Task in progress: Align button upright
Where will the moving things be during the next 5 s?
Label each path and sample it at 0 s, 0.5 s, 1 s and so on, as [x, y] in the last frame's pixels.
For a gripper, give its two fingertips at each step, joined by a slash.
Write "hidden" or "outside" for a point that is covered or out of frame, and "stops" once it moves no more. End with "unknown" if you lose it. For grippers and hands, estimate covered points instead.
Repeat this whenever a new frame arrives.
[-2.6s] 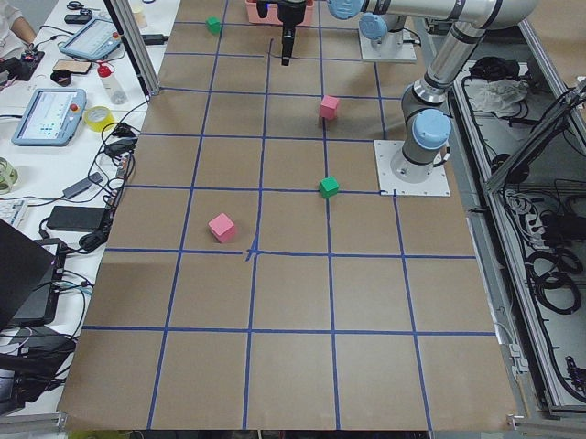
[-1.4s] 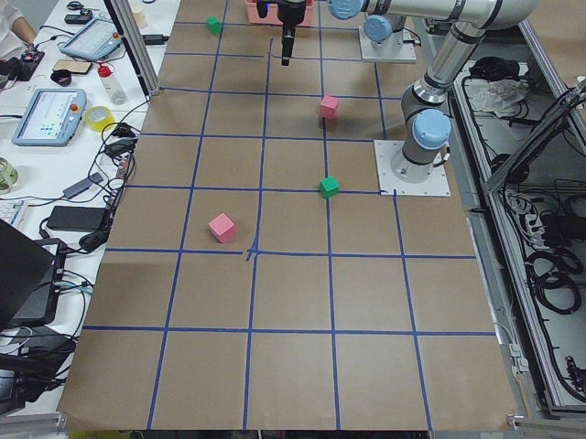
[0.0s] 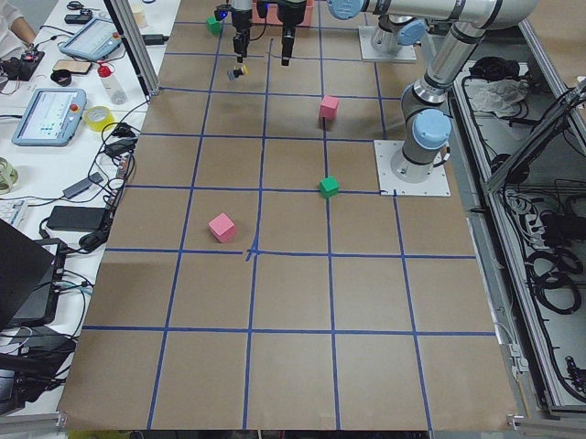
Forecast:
yellow-capped push button: [237, 72] [252, 97] stops
right gripper: [285, 66]/[285, 62] [284, 66]/[284, 62] [282, 75]/[282, 71] [279, 85]/[279, 82] [276, 92]/[276, 88] [271, 93]/[271, 90] [266, 94]/[266, 91] [267, 96]/[267, 92] [275, 98]/[275, 94] [276, 99]/[276, 93] [270, 101]/[270, 87]
left gripper: [240, 63]/[244, 57] [246, 47]/[251, 35] outside outside outside outside outside outside outside outside outside

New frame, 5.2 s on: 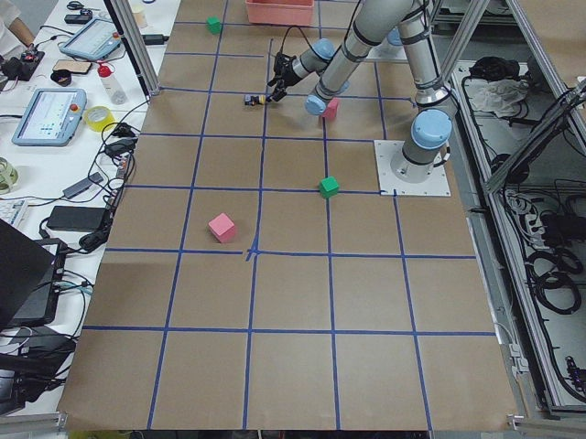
yellow-capped push button: [254, 100] [254, 100] [254, 100] [251, 98] [248, 95] [246, 92] [254, 89] [263, 86] hidden hidden hidden
right gripper: [266, 102]/[267, 85] [262, 102]/[263, 91] [258, 103]/[259, 97] [255, 101]/[255, 95] [251, 97]/[252, 92] [248, 94]/[248, 89] [255, 90]/[257, 86] [262, 86]/[266, 83] [264, 84]/[269, 82] [262, 85]/[267, 82] [265, 79]/[269, 75]

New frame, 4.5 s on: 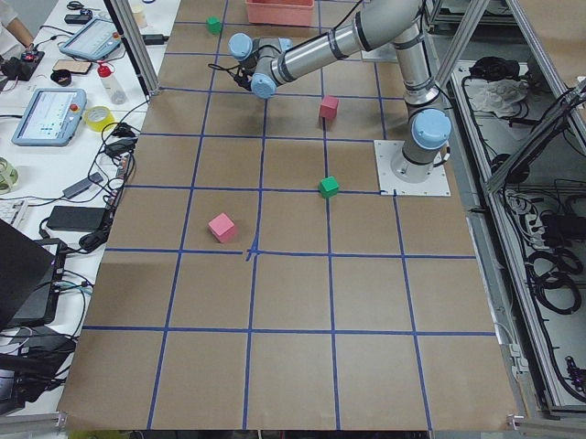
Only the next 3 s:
right gripper: [262, 85]/[267, 82] [265, 78]/[270, 75] [268, 71]/[272, 67] [269, 67]/[272, 63] stops

